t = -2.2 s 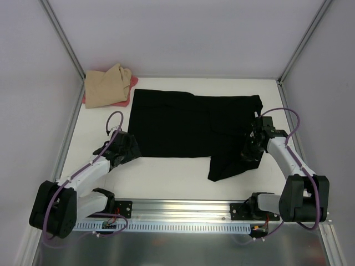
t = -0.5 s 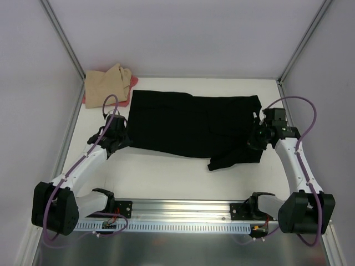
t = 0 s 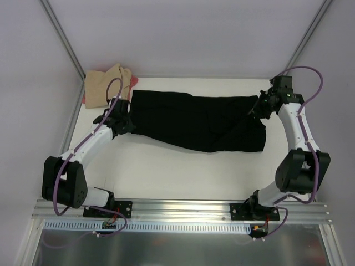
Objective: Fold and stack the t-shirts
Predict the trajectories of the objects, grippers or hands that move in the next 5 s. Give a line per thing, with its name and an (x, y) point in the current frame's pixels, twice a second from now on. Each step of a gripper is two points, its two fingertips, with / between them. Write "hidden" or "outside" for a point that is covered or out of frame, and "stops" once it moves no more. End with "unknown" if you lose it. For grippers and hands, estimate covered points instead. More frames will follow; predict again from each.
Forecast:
black t-shirt: (199, 120) (196, 116) (195, 115) (193, 114) (192, 114) (192, 114) (196, 115) (204, 117) (211, 120) stops
robot's left gripper: (130, 128)/(131, 128) (132, 117)/(132, 116) (131, 113)/(131, 113) (129, 106)/(130, 106) (116, 113)/(132, 106) (120, 113)/(138, 106) (127, 126)/(143, 120) (124, 130)/(142, 125) (125, 131)/(143, 127) (137, 118)/(153, 115) (148, 113)/(162, 112)
robot's right gripper: (249, 115)/(249, 115) (248, 95)/(248, 95) (251, 97)/(251, 97) (248, 102)/(248, 102) (244, 95)/(254, 106) (230, 101)/(242, 111) (229, 120)/(241, 131) (243, 121)/(254, 133) (266, 120)/(280, 132) (243, 106)/(259, 115) (234, 137)/(250, 145)

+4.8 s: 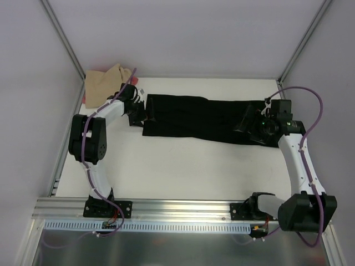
black t-shirt: (212, 120) (212, 120) (212, 120) (212, 120) (212, 121) (210, 129) (208, 141) (208, 155) (208, 156) (208, 156) (209, 152)
robot's left gripper: (144, 125)/(159, 121) (153, 106)/(167, 115) (147, 112)/(155, 126) (155, 106)/(161, 121) (157, 111)/(163, 124) (158, 128)/(166, 140) (159, 158)/(170, 169) (166, 184)/(179, 197) (165, 136)/(184, 151) (154, 145)/(170, 161) (161, 146)/(176, 163)
robot's right gripper: (235, 128)/(251, 137) (230, 145)/(246, 153) (228, 150)/(243, 158) (227, 150)/(242, 158) (228, 150)/(242, 157) (228, 149)/(243, 157) (229, 152)/(244, 159) (229, 159)/(244, 165) (231, 136)/(246, 145) (233, 114)/(247, 123) (235, 115)/(249, 125)

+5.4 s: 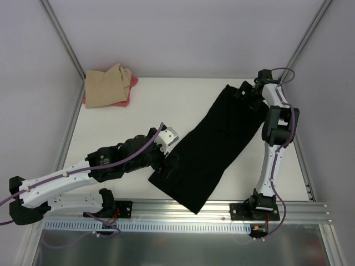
black t-shirt: (209, 147) (204, 141) (198, 141) stops
robot's left gripper: (165, 147)/(179, 165) (170, 147)/(184, 165) (167, 150)/(181, 168) (162, 154)/(177, 171) (164, 155)/(179, 171) (163, 156)/(177, 172) (163, 158)/(178, 173) (161, 172)/(175, 184) (167, 178)/(181, 189) stops
robot's right gripper: (231, 102)/(243, 112) (214, 85)/(221, 97) (196, 84)/(200, 96) (195, 88)/(202, 99) (197, 94)/(209, 100) (196, 101)/(208, 108) (203, 115)/(216, 122) (213, 145)/(228, 149) (207, 165)/(222, 169) (202, 167)/(217, 171) (201, 162)/(218, 166)

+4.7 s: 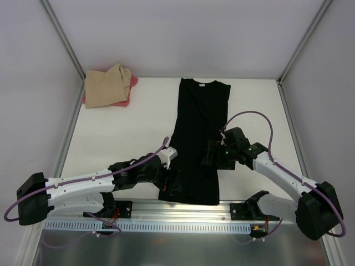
black t-shirt: (197, 144) (197, 144) (197, 144) (198, 144) (202, 144) (203, 144) (203, 144) (203, 144) (203, 143) (203, 143) (203, 138)
robot's left gripper: (169, 178)/(182, 188) (168, 179)/(182, 189) (167, 180)/(181, 190) (167, 180)/(181, 190) (166, 181)/(179, 191) (166, 188)/(178, 197) (167, 193)/(178, 200) (176, 194)/(187, 201) (179, 199)/(179, 199) (180, 194)/(181, 195) (181, 183)/(181, 183)
robot's right gripper: (201, 164)/(217, 168) (201, 163)/(217, 166) (198, 168)/(214, 172) (200, 169)/(216, 172) (209, 170)/(227, 172) (215, 168)/(234, 170) (220, 186)/(237, 191) (216, 188)/(230, 193) (223, 195)/(223, 195) (223, 190)/(223, 190) (223, 182)/(223, 182)

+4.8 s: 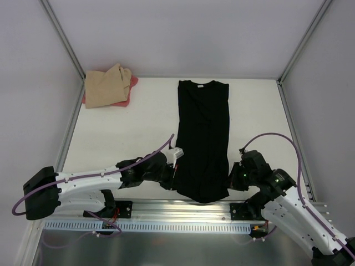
black t-shirt: (203, 141) (203, 135) (202, 129) (204, 125) (204, 122) stops
robot's left gripper: (183, 187)/(184, 187) (177, 175)/(177, 175) (180, 161)/(180, 161) (181, 147)/(182, 147) (189, 133)/(190, 133) (184, 129)/(185, 129) (173, 125)/(186, 126) (168, 130)/(181, 134) (166, 141)/(179, 147) (165, 144)/(178, 149) (164, 145)/(177, 150)
robot's right gripper: (223, 186)/(223, 186) (224, 175)/(224, 175) (222, 158)/(222, 158) (224, 144)/(224, 144) (224, 135)/(224, 135) (226, 127)/(226, 127) (221, 113)/(234, 123) (205, 131)/(220, 136) (195, 140)/(210, 145) (190, 134)/(205, 139) (189, 137)/(204, 141)

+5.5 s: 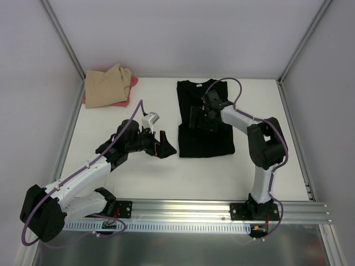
black t-shirt: (205, 119) (205, 119) (205, 119) (205, 119) (205, 119) (204, 119) (205, 122) (203, 134) (203, 145) (203, 146) (203, 136)
robot's left gripper: (164, 145)/(176, 150) (164, 146)/(177, 152) (169, 151)/(180, 156) (179, 149)/(188, 151) (180, 151)/(190, 152) (185, 152)/(186, 152) (185, 155)/(185, 155) (179, 167)/(180, 167) (177, 182)/(178, 182) (180, 175)/(181, 175) (182, 141)/(183, 141)
robot's right gripper: (188, 130)/(204, 133) (189, 113)/(204, 115) (215, 120)/(232, 123) (220, 147)/(236, 153) (218, 147)/(233, 153) (222, 147)/(226, 149) (224, 149)/(224, 149) (224, 165)/(224, 165) (224, 175)/(224, 176) (226, 177)/(226, 177) (227, 148)/(227, 148)

